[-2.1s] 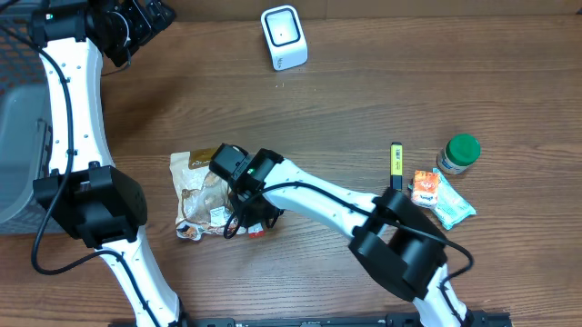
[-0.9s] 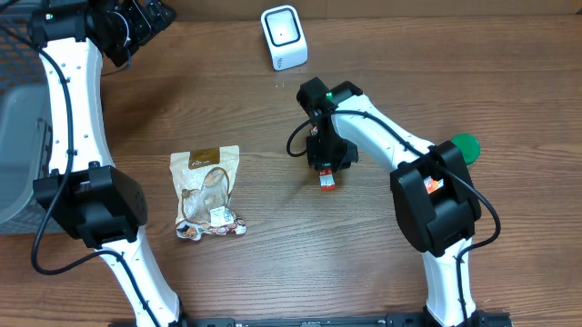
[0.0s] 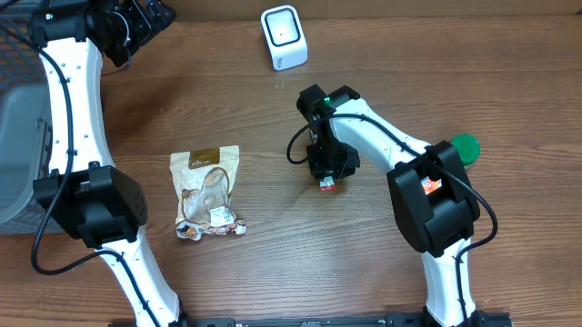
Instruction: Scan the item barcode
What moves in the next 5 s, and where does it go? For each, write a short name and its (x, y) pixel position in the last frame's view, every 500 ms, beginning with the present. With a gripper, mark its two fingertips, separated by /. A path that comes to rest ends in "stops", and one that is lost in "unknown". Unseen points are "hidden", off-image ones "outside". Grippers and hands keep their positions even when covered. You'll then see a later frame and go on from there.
red stick packet: (320, 158) (320, 159) (320, 160) (319, 158) (319, 143) (305, 136) (292, 135) (287, 131) (281, 122) (284, 113) (286, 110)
robot's left gripper: (142, 47)/(172, 18) (142, 47)/(172, 18) (142, 47)/(172, 18) (142, 47)/(172, 18) (142, 47)/(172, 18) (142, 47)/(172, 18) (140, 47)/(170, 19) (179, 93)/(208, 72) (249, 98)/(280, 95) (250, 91)/(287, 89) (258, 88)/(284, 81)
robot's right gripper: (323, 180)/(338, 177) (324, 181)/(337, 179) (326, 181)/(328, 181) (325, 182)/(325, 182) (325, 163)/(325, 163) (311, 156)/(311, 156) (297, 162)/(297, 162) (294, 155)/(294, 155) (283, 150)/(283, 150) (291, 136)/(291, 136) (290, 135)/(290, 135)

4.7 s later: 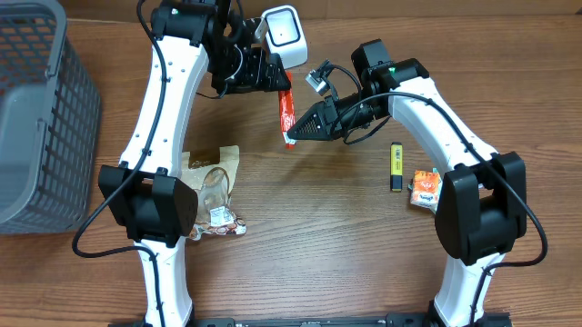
red stick packet: (286, 110) (285, 109) (285, 109) (285, 110) (283, 106) (276, 96) (271, 88) (271, 90) (271, 88) (270, 82) (265, 77)
robot's left gripper: (254, 89)/(285, 85) (264, 86)/(288, 80) (281, 86)/(290, 84) (286, 85)/(286, 85) (278, 76)/(278, 76) (270, 61)/(270, 61) (273, 60)/(273, 60) (273, 63)/(273, 63) (273, 59)/(274, 59) (276, 55)/(276, 55) (262, 45)/(262, 45)
robot's right gripper: (291, 136)/(291, 136) (290, 135)/(290, 135) (290, 134)/(290, 134) (290, 135)/(290, 135) (289, 134)/(291, 134) (293, 121)/(291, 121) (281, 127)/(279, 127) (279, 127)/(277, 127) (279, 127)/(277, 126) (282, 115)/(281, 117) (293, 103)/(291, 104)

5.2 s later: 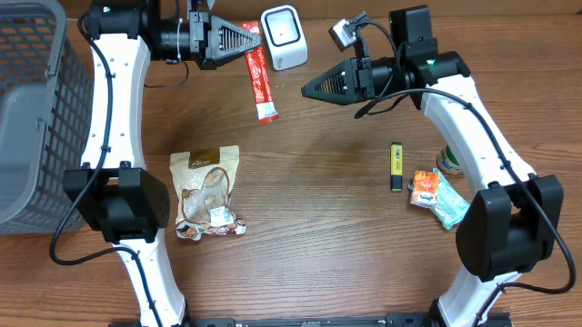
red stick packet: (259, 72) (258, 74) (259, 75) (253, 74) (247, 72) (243, 71) (243, 70) (243, 69) (243, 69) (244, 73) (256, 84)
robot's left gripper: (259, 42)/(259, 42) (262, 43)/(262, 42) (263, 43)/(262, 43) (263, 43)/(262, 43) (249, 39)/(249, 39) (246, 38)/(246, 38) (246, 38)/(246, 38) (246, 37)/(246, 37) (246, 37)/(246, 37) (238, 39)/(238, 39) (231, 47)/(231, 47)
robot's right gripper: (307, 93)/(304, 93) (275, 115)/(271, 111) (269, 113)/(268, 109) (253, 109)/(252, 106) (255, 107)/(256, 105) (252, 110)/(253, 108) (250, 107)/(250, 107) (247, 109)/(248, 107) (247, 109)/(247, 109) (248, 112)/(248, 112) (255, 120)/(255, 120)

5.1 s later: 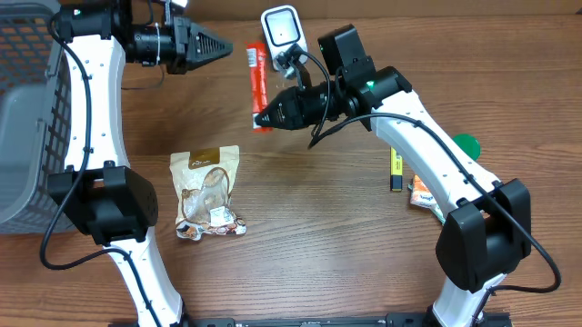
red stick packet: (259, 87) (283, 89) (308, 91) (315, 67) (306, 41) (296, 14) (292, 20) (292, 27) (292, 30) (292, 33) hidden
robot's left gripper: (227, 52)/(228, 51) (173, 81)/(201, 70) (143, 86)/(186, 75) (139, 87)/(183, 76) stops
robot's right gripper: (261, 122)/(261, 122) (282, 132)/(282, 132) (318, 126)/(318, 126) (344, 75)/(344, 75) (348, 19)/(348, 19) (327, 27)/(327, 27) (322, 37)/(322, 37) (325, 48)/(325, 48) (327, 44)/(327, 44) (329, 49)/(329, 49) (347, 32)/(347, 32)

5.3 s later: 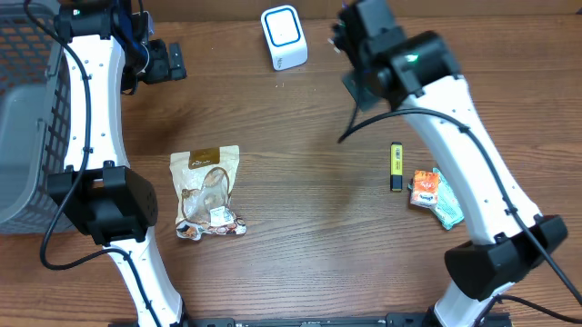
red stick packet: hidden hidden (365, 163) (365, 163) (365, 163) (372, 163) (384, 165) (388, 165) stops
beige snack pouch with clear window: (206, 193) (206, 193) (206, 193) (206, 193) (206, 193) (206, 193) (206, 193) (224, 186) (253, 175) (282, 163) (286, 164)
robot's right gripper: (375, 84)/(375, 84) (373, 148)/(373, 148) (357, 177)/(360, 177) (356, 169)/(368, 169) (329, 160)/(341, 160) (361, 167)/(373, 169) (284, 135)/(305, 133) (203, 196)/(238, 176) (237, 184)/(275, 172) (293, 166)/(332, 163) (308, 158)/(335, 157)

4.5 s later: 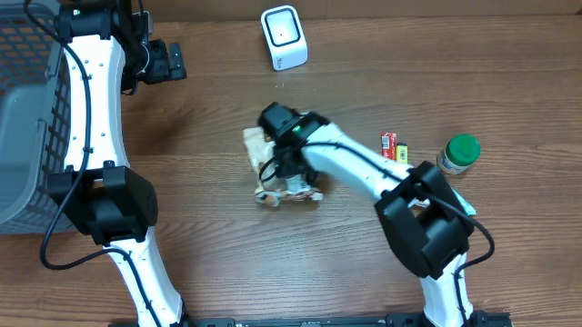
beige snack pouch with clear window: (282, 163) (286, 164) (289, 165) (287, 169) (284, 173) (286, 175) (287, 176) (287, 177) (279, 167) (271, 162) (267, 171)
robot's right gripper: (293, 166)/(332, 163) (308, 158)/(335, 157) (337, 178)/(338, 178) (269, 220)/(269, 220) (270, 191)/(290, 185) (290, 165)/(321, 152) (298, 181)/(320, 171) (307, 178)/(310, 177) (301, 158)/(306, 156) (293, 160)/(298, 158) (282, 176)/(316, 163)

